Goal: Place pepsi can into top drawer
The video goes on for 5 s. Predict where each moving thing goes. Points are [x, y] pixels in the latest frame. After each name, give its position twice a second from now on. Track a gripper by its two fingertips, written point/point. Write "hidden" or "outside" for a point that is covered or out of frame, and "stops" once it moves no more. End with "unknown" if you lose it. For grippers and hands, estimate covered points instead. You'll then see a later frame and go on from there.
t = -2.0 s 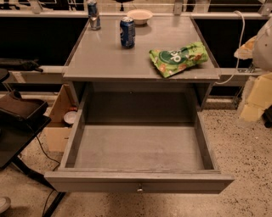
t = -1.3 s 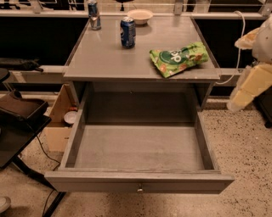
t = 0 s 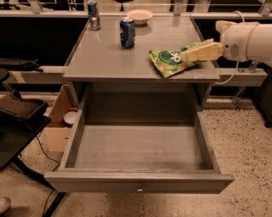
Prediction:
blue Pepsi can: [128, 33] [128, 33] [128, 33] [128, 33] [127, 33] [127, 32] [127, 32] [127, 30] [126, 27] [130, 22] [141, 10]
robot gripper with yellow fingers: [181, 56]/[217, 25] [177, 48]/[213, 19] [164, 36]/[198, 15] [146, 23]/[178, 10] [132, 21]/[161, 10] [121, 25]/[146, 14] [110, 28]/[130, 17] [112, 26]/[128, 16] [115, 23]/[126, 16] [119, 17]/[128, 12] [130, 4]/[140, 0]

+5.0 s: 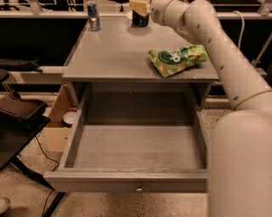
blue Pepsi can: [141, 10] [150, 21] [164, 44] [168, 53] [164, 66] [147, 90] [134, 109] [128, 118] [126, 122] [126, 122] [128, 124]
robot gripper with yellow fingers: [130, 4]/[140, 0] [138, 15]/[150, 9] [151, 43]/[164, 31] [155, 52]/[167, 39] [152, 65]/[164, 52] [136, 91]/[145, 78] [122, 111]/[130, 97] [118, 120]/[125, 107] [116, 124]/[123, 111] [116, 124]/[123, 111] [116, 131]/[127, 107]

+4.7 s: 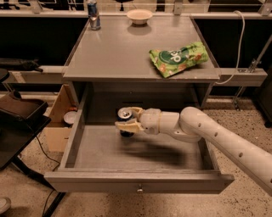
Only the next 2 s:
robot gripper with yellow fingers: [116, 124]/[123, 111] [116, 135]/[130, 104] [119, 138]/[133, 99] [128, 135]/[136, 93] [145, 131]/[142, 83]

